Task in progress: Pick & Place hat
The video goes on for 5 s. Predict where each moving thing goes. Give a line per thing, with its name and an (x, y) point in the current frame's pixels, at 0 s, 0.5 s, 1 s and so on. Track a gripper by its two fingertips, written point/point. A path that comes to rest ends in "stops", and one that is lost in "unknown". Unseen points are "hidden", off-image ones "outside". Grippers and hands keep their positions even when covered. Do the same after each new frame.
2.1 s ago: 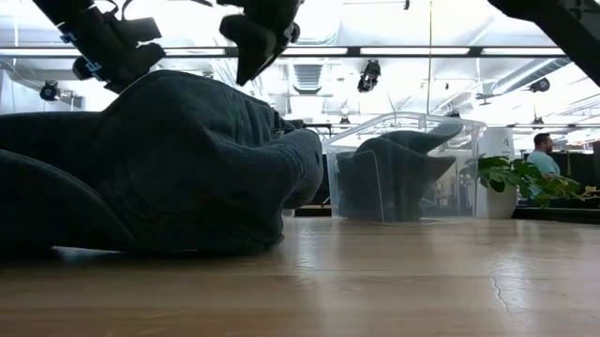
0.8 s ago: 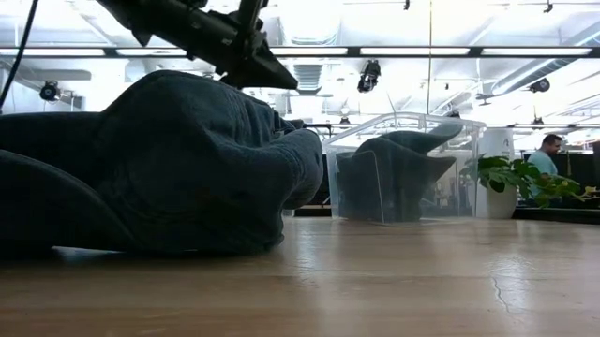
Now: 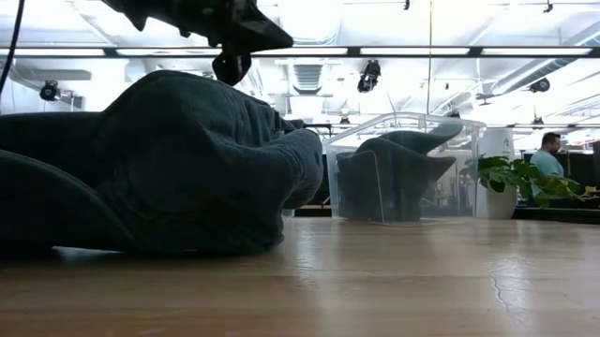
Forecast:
dark blue denim cap: (173, 164) (173, 164) (173, 164) (173, 164) (172, 165) (171, 165) (175, 143) (186, 87) (197, 30) (207, 46) (216, 61)
dark blue denim cap: (61, 204) (61, 204) (61, 204) (61, 204) (60, 206) (59, 207) (63, 207) (73, 206) (84, 204) stops
robot's left gripper: (291, 42)/(291, 42) (246, 79)/(246, 79) (139, 82)/(139, 82) (108, 111)/(108, 111) (124, 155)/(110, 153) (117, 185)/(103, 180) (130, 182)/(129, 181) (178, 56)/(177, 55) (155, 34)/(154, 33) (163, 6)/(162, 5) (197, 26)/(196, 24)
robot's right gripper: outside outside outside/(335, 11) (304, 32)/(320, 56) (301, 10)/(320, 39) (290, 0)/(309, 31) outside/(303, 17) outside outside (350, 1)/(361, 12) (265, 40)/(271, 48)

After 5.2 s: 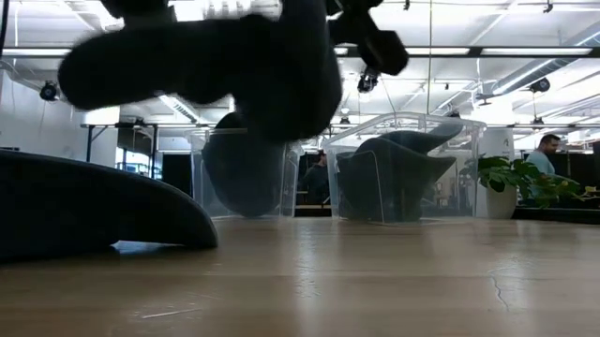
dark blue denim cap: (220, 67) (183, 126) (211, 42) (244, 9) (258, 9) (262, 23) (277, 49) (272, 67) (272, 56) (286, 49) (253, 185)
robot's left gripper: (187, 54)/(186, 53) (140, 77)/(139, 76) (160, 24)/(160, 24) outside outside (234, 4)/(234, 3) (236, 29)/(236, 28) (228, 41)/(228, 40) (226, 40)/(226, 39) (240, 27)/(240, 26) (217, 126)/(217, 125)
robot's right gripper: (278, 58)/(285, 65) (347, 64)/(354, 69) (361, 31)/(366, 37) (374, 50)/(380, 55) outside/(305, 3) (283, 23)/(289, 32) (328, 74)/(336, 82) (380, 67)/(387, 73) (363, 61)/(371, 68) (290, 93)/(298, 101) (279, 139)/(288, 147)

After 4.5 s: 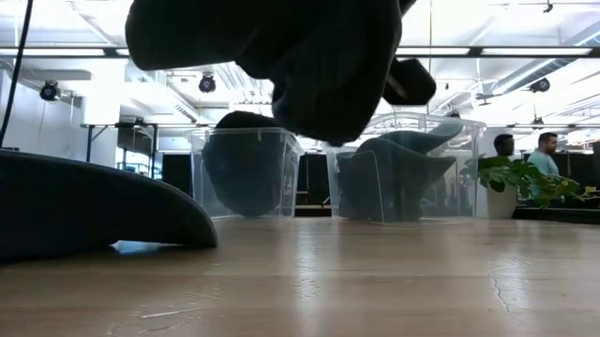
dark blue denim cap: (286, 49) (253, 185) (216, 198) (219, 200) (222, 201) (228, 201) (236, 200) (247, 199) (269, 199) (283, 199) (290, 198)
dark blue denim cap: (84, 204) (84, 206) (73, 215) (73, 216) (75, 215) (80, 214) (83, 214) (89, 214) (98, 213) (104, 213) (106, 212)
robot's left gripper: (240, 27)/(240, 26) (217, 126)/(217, 125) (187, 164)/(186, 163) (207, 147)/(206, 146) (194, 163)/(193, 162) (194, 168)/(194, 167) (207, 164)/(207, 163) (210, 166)/(210, 165) (223, 162)/(223, 162) (227, 166)/(227, 165) (234, 165)/(234, 164)
robot's right gripper: (290, 93)/(298, 101) (279, 139)/(288, 147) (286, 92)/(295, 101) (280, 191)/(290, 197) (188, 204)/(199, 215) (302, 145)/(311, 151) (241, 237)/(254, 246) (312, 166)/(321, 171) (311, 181)/(316, 182) (261, 174)/(266, 175) (260, 109)/(265, 114)

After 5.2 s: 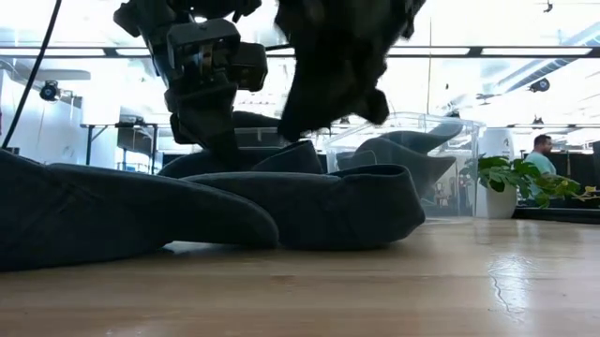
dark blue denim cap: (292, 198) (292, 199) (287, 202) (289, 200) (294, 198) (277, 197) (283, 197) (298, 199) (314, 197) (329, 191) (336, 167)
dark blue denim cap: (107, 212) (107, 212) (101, 212) (101, 211) (104, 210) (94, 207) (98, 207) (105, 208) (113, 208) stops
robot's left gripper: (235, 166)/(235, 165) (230, 170)/(230, 170) (226, 169)/(226, 168) (230, 168)/(230, 167) (236, 164)/(237, 163) (218, 182)/(218, 181) (225, 176)/(225, 174) (222, 176)/(222, 174) (236, 166)/(237, 163) (255, 152)/(256, 149) (266, 147)/(267, 144)
robot's right gripper: (282, 136)/(287, 140) (294, 168)/(300, 173) (261, 223)/(269, 228) (298, 179)/(301, 182) (294, 208)/(298, 207) (273, 195)/(277, 196) (270, 191)/(274, 192) (292, 98)/(297, 105) (357, 37)/(367, 52) (286, 70)/(330, 113) (304, 98)/(351, 145)

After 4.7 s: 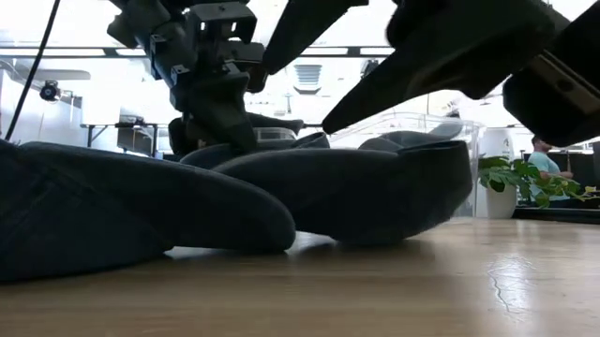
dark blue denim cap: (333, 189) (337, 152) (338, 130) (323, 85) (295, 7) (279, 31) (258, 72) (252, 108) (253, 126) (252, 131) (251, 136)
robot's left gripper: (253, 158)/(254, 155) (269, 132)/(270, 129) (273, 127)/(275, 125) (250, 124)/(252, 118) (225, 25)/outside outside (174, 24)/(179, 16) (199, 48)/(207, 44) (213, 67)/(223, 64) (212, 73)/(221, 70) (208, 77)/(217, 76)
robot's right gripper: (275, 70)/(325, 121) (307, 115)/(349, 155) (309, 122)/(322, 135) (330, 105)/(331, 106) outside (303, 7)/(303, 8) (273, 81)/(274, 82) (276, 106)/(277, 107) (276, 101)/(283, 112) (278, 99)/(288, 113) (284, 91)/(293, 103)

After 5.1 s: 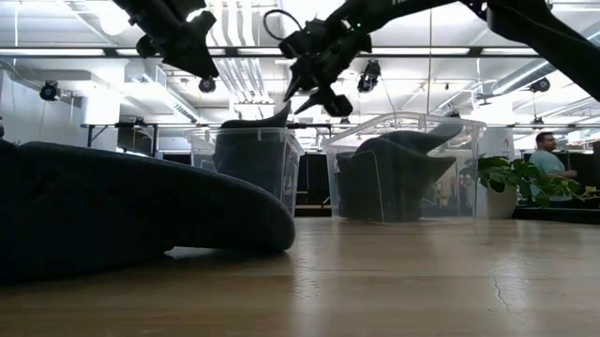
dark blue denim cap: (251, 137) (249, 141) (238, 140) (230, 136) (227, 133) (222, 130) (221, 130) (221, 130) (217, 122) (238, 118) (241, 119)
clear plastic bin: (246, 173) (244, 173) (235, 172) (234, 172) (230, 171) (226, 171) (225, 170) (226, 169) (226, 165) (239, 164) (236, 164)
dark gray cap: (247, 174) (246, 176) (236, 176) (234, 175) (231, 174) (229, 174) (229, 174) (230, 173) (228, 169) (240, 171) (239, 171)
robot's left gripper: (208, 77)/(217, 76) (206, 80)/(214, 79) (206, 80)/(215, 79) (199, 92)/(201, 90) (180, 89)/(183, 85) (156, 108)/(159, 112) (157, 121)/(164, 121) (165, 143)/(174, 138) (165, 156)/(174, 145) (183, 130)/(191, 116) (160, 128)/(168, 111)
robot's right gripper: (284, 99)/(293, 110) (282, 124)/(290, 131) (272, 126)/(279, 132) (268, 96)/(273, 103) (273, 115)/(280, 121) (249, 111)/(257, 118) (249, 110)/(256, 117) (249, 109)/(256, 116) (249, 107)/(256, 115) (272, 121)/(280, 127) (284, 109)/(292, 116)

